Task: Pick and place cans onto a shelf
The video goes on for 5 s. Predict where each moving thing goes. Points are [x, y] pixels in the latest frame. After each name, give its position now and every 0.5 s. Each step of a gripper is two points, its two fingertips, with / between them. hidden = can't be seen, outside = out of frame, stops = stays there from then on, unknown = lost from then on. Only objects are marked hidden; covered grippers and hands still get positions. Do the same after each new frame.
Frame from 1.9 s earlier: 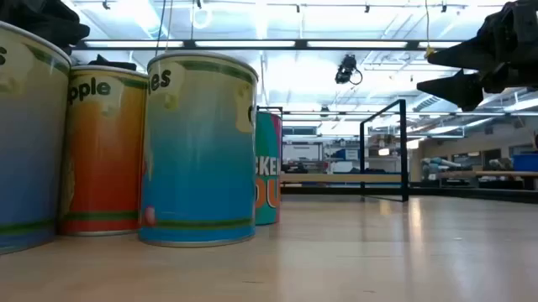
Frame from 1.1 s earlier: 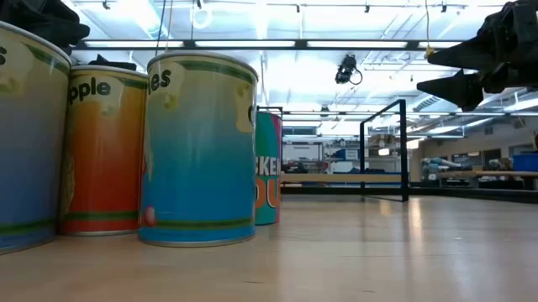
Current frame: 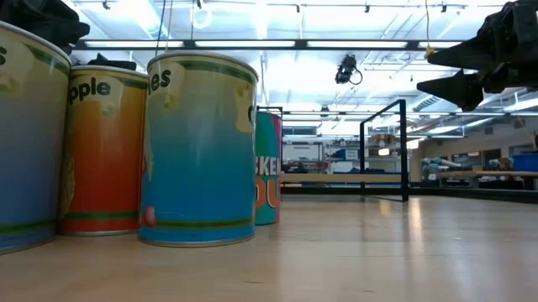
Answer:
robot's left gripper: [136, 65]/[90, 29] [129, 68]/[84, 11] [145, 86]/[128, 44] [149, 97]/[133, 60] [168, 91]/[148, 56] [206, 86]/[198, 57] [203, 112]/[201, 91] [205, 136]/[194, 129] [210, 150]/[211, 148] [212, 155]/[232, 145] [216, 155]/[242, 144]
robot's right gripper: [425, 63]/[416, 88] [425, 63]/[416, 88] [425, 59]/[416, 86] [429, 20]/[418, 56] [435, 20]/[416, 53] [427, 42]/[410, 66] [421, 39]/[403, 60] [422, 32]/[402, 56] [422, 37]/[402, 61] stops

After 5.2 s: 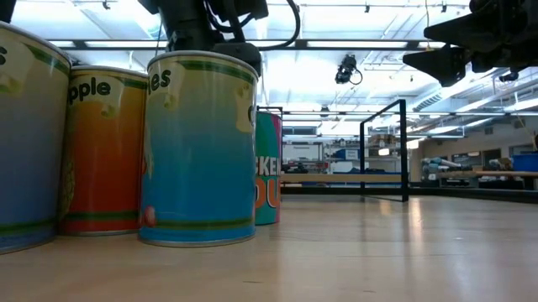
robot's left gripper: [218, 154]/[240, 145] [233, 138]/[250, 127] [246, 117]/[255, 107] [240, 125]/[237, 116] [240, 140]/[232, 135] [237, 144]/[233, 141] [234, 135]/[227, 142] [224, 126]/[216, 140] [250, 116]/[236, 134] [265, 125]/[257, 144] [247, 131]/[239, 150]

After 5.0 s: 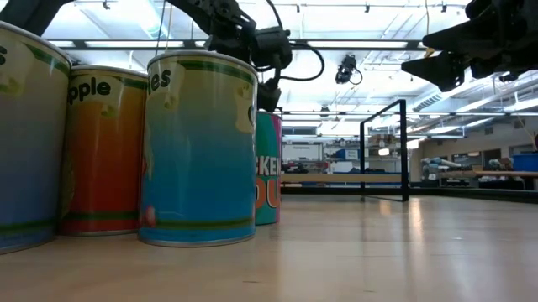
blue-purple and yellow can: [7, 137] [7, 137] [7, 137] [7, 137] [7, 137] [7, 137] [7, 137] [8, 136] [10, 135] [13, 134] [114, 77]
robot's left gripper: [247, 131]/[239, 150] [258, 128]/[251, 146] [248, 117]/[251, 107] [199, 97]/[200, 61] [102, 46]/outside outside outside outside [9, 113]/outside [32, 127]/outside outside
robot's right gripper: [420, 44]/[400, 68] [420, 44]/[400, 68] [420, 41]/[400, 65] [422, 41]/[400, 64] [422, 41]/[400, 63] [421, 32]/[400, 55] [423, 28]/[400, 51] [424, 27]/[400, 50] [426, 24]/[401, 48] stops

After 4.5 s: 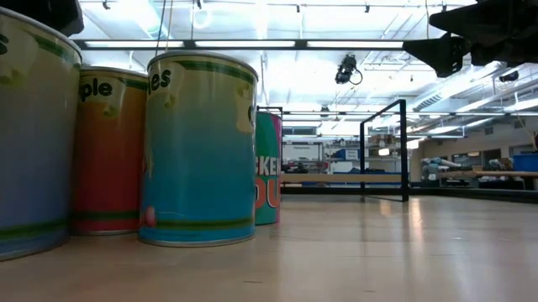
blue-purple and yellow can: [13, 134] [114, 77] [216, 20] [256, 81] hidden hidden [239, 96] hidden hidden hidden hidden
robot's left gripper: [32, 127]/outside outside [219, 34]/outside [252, 98]/[266, 89] [248, 116]/[261, 111] [247, 124]/[256, 124] [239, 94]/[245, 94] [234, 110]/[238, 111] [221, 138]/[232, 137] [219, 141]/[231, 141] [216, 141]/[228, 141]

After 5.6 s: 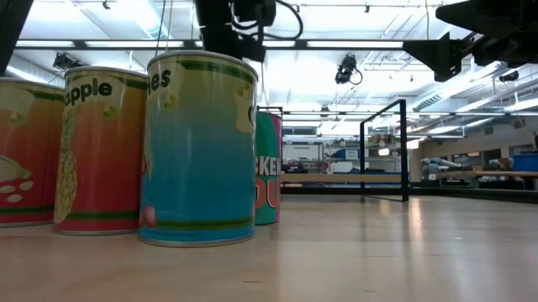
red can with beans picture: [19, 153] [19, 153] [19, 153] [19, 153] [19, 153] [19, 153] [27, 154] [30, 154] [100, 93] [189, 49] [268, 118]
robot's left gripper: [228, 106]/[238, 115] [233, 106]/[234, 123] [264, 94]/[270, 95] [170, 66]/[171, 30] outside outside [47, 156]/outside [67, 158]/[31, 151] [72, 95]/[48, 76] [194, 73]/[198, 56] [263, 131]/[272, 125]

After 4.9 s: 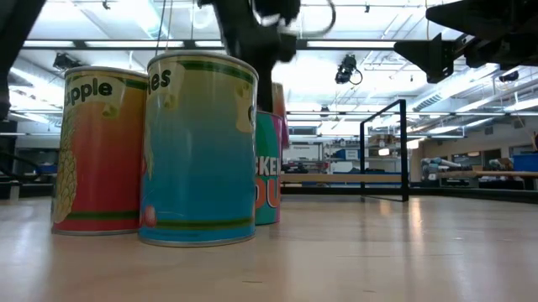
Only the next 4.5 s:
red can with beans picture: [265, 117] [282, 120] hidden hidden hidden hidden hidden hidden hidden hidden
robot's left gripper: [262, 124]/[270, 116] [277, 123]/[287, 119] [260, 148]/[266, 146] [257, 148]/[264, 146] [258, 147]/[265, 147] [258, 147]/[264, 146] [258, 145]/[265, 145] [264, 122]/[273, 123] [287, 118]/[299, 124] [269, 123]/[283, 131]

